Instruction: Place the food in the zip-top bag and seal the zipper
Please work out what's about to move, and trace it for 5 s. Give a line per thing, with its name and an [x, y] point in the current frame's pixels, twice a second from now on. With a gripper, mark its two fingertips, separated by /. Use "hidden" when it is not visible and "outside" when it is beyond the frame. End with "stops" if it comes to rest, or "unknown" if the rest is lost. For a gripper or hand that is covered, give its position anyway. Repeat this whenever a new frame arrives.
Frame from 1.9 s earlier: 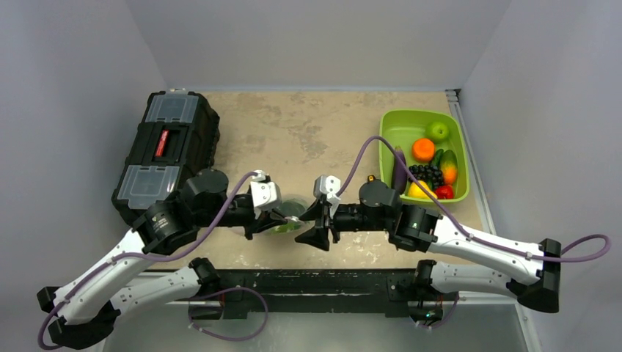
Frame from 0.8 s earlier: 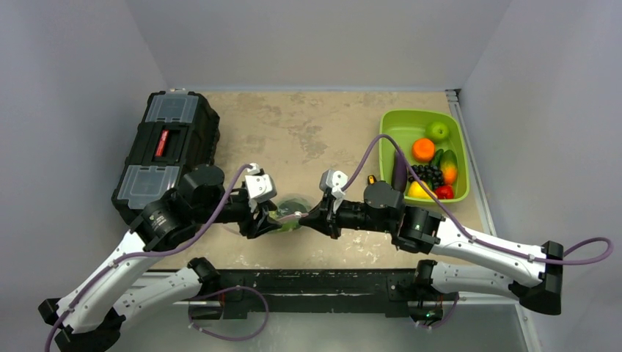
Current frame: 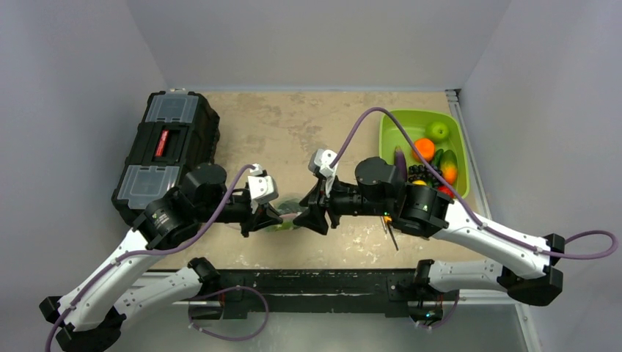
robot's left gripper: [282, 220]/[282, 220] [283, 221]/[283, 221] [283, 222]/[283, 222] [283, 222]/[283, 222] [282, 225]/[282, 225] [281, 225]/[281, 225] [279, 225]/[279, 225] [282, 221]/[282, 221] [283, 221]/[283, 221] [293, 207]/[296, 221] [297, 213]/[297, 215]
robot's right gripper: [294, 220]/[299, 206] [294, 224]/[297, 217] [295, 220]/[296, 216] [297, 219]/[297, 217] [293, 217]/[293, 216] [282, 227]/[282, 226] [274, 231]/[275, 218] [294, 230]/[296, 217] [294, 220]/[294, 220] [295, 211]/[295, 211] [295, 213]/[295, 213]

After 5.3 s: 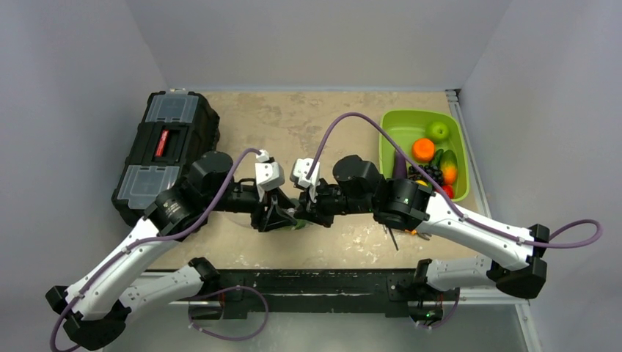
clear zip-top bag with green vegetables: [278, 213] [278, 214] [278, 213] [281, 208] [285, 201] [286, 199] [284, 189] [282, 145] [290, 115] [289, 162] [289, 181]
robot's left gripper: [295, 208]/[297, 221] [292, 210]/[293, 219] [294, 212]/[294, 213] [291, 203]/[291, 203] [273, 204]/[273, 204] [248, 213]/[248, 214] [231, 203]/[231, 203] [229, 109]/[240, 114] [202, 135]/[238, 148] [185, 175]/[218, 184] [179, 180]/[212, 186]
robot's right gripper: [295, 214]/[295, 214] [295, 215]/[295, 215] [296, 214]/[296, 214] [300, 198]/[300, 198] [314, 184]/[314, 184] [321, 179]/[321, 179] [318, 174]/[318, 174] [303, 92]/[303, 92] [306, 129]/[306, 129] [289, 203]/[290, 201] [291, 211]/[302, 198]

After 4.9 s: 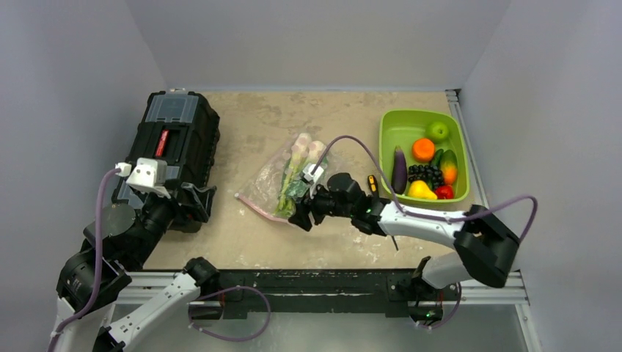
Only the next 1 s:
robot's left gripper: [180, 180]/[214, 186] [153, 181]/[188, 185] [128, 182]/[164, 183]
robot's right gripper: [289, 219]/[298, 206] [333, 151]/[363, 140] [421, 129]/[456, 133]

